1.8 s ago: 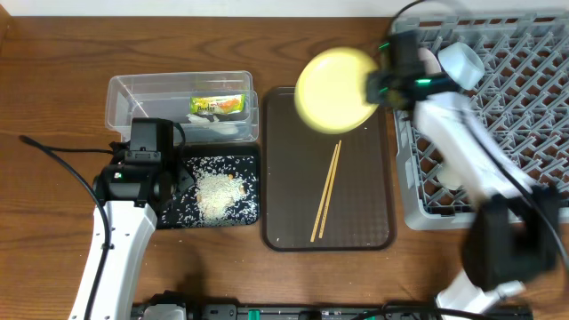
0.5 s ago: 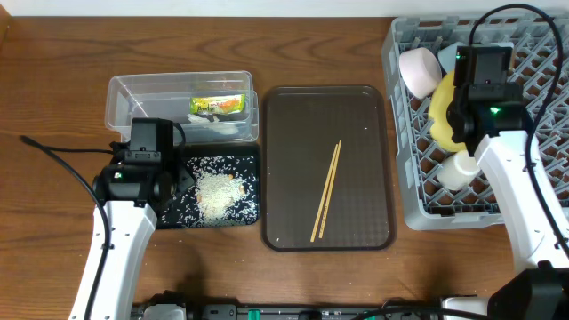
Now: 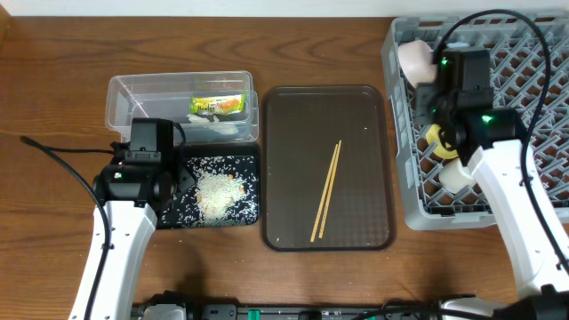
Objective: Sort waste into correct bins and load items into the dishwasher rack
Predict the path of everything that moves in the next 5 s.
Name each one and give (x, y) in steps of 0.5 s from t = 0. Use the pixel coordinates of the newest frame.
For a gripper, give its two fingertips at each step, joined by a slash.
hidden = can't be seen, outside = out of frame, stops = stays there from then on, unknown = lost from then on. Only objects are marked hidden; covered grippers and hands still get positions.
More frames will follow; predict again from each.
wooden chopstick: (331, 189) (331, 189) (331, 189) (329, 189) (329, 189) (330, 189) (343, 189) (391, 154) (422, 132) (418, 143) (418, 143)
wooden chopstick: (325, 193) (325, 193) (325, 193) (325, 193) (325, 193) (321, 193) (311, 194) stops
robot's right gripper: (419, 94)/(443, 94) (341, 181)/(357, 180) (329, 198)/(345, 197) (327, 197)/(343, 197) (327, 196)/(342, 196) (324, 196)/(337, 196) (338, 197)/(338, 197) (393, 145)/(393, 145) (412, 131)/(437, 130) (343, 144)/(365, 138) (306, 204)/(323, 195)

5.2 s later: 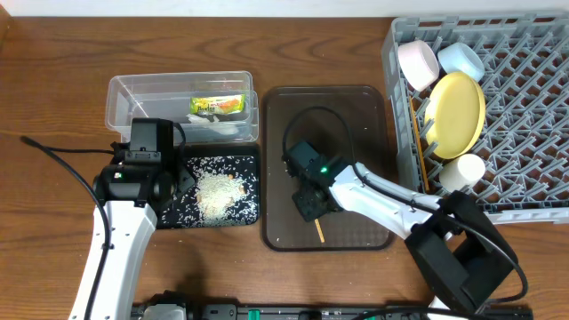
wooden chopstick: (309, 194) (351, 146) (380, 133) (384, 143) (336, 157) (316, 157) (330, 158) (405, 124) (420, 129) (418, 142) (418, 142)
robot's left gripper: (155, 192)/(181, 174) (154, 192)/(181, 174) (155, 192)/(181, 174) (156, 184)/(191, 168) (158, 182)/(196, 170) (158, 182)/(196, 170) (158, 183)/(196, 171) (158, 183)/(196, 171) (158, 183)/(196, 171) (165, 181)/(203, 171) (151, 195)/(199, 190)
robot's right gripper: (308, 210)/(319, 204) (348, 184)/(348, 184) (420, 127)/(420, 127) (409, 120)/(426, 119) (378, 125)/(395, 123) (314, 167)/(329, 163) (326, 170)/(326, 170) (403, 124)/(403, 124) (417, 127)/(433, 126) (415, 114)/(438, 114) (419, 139)/(468, 139)

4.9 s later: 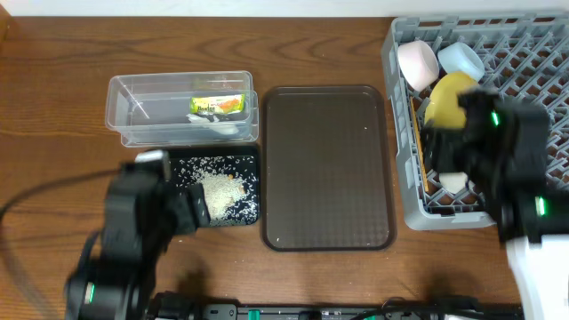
robot's left gripper: (156, 192)/(202, 186) (143, 205)/(193, 200) (144, 207)/(194, 202) (145, 207)/(195, 203) (145, 207)/(195, 203) (145, 207)/(195, 203) (145, 218)/(197, 213) (148, 220)/(198, 216) (160, 183)/(207, 183) stops
robot's right gripper: (422, 131)/(457, 132) (420, 195)/(471, 195) (419, 212)/(470, 212) (419, 191)/(473, 181) (405, 187)/(453, 178) stops

